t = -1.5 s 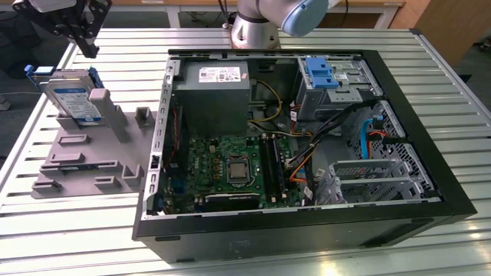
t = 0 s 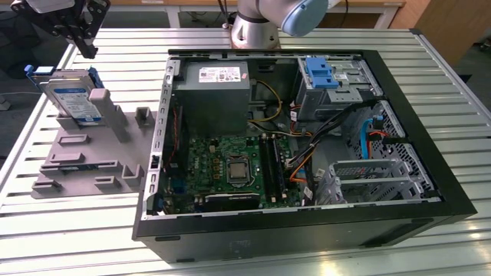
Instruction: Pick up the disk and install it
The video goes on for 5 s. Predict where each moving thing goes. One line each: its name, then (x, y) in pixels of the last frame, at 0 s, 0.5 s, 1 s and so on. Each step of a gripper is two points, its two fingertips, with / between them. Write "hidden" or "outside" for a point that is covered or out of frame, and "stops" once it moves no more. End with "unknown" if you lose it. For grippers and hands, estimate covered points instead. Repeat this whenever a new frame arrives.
gripper: (94, 58)/(94, 58) (94, 58)/(94, 58) (84, 58)/(84, 58) (71, 58)/(71, 58) (58, 59)/(58, 59) (51, 59)/(50, 59) (45, 60)/(45, 60) (39, 60)/(38, 60) stops

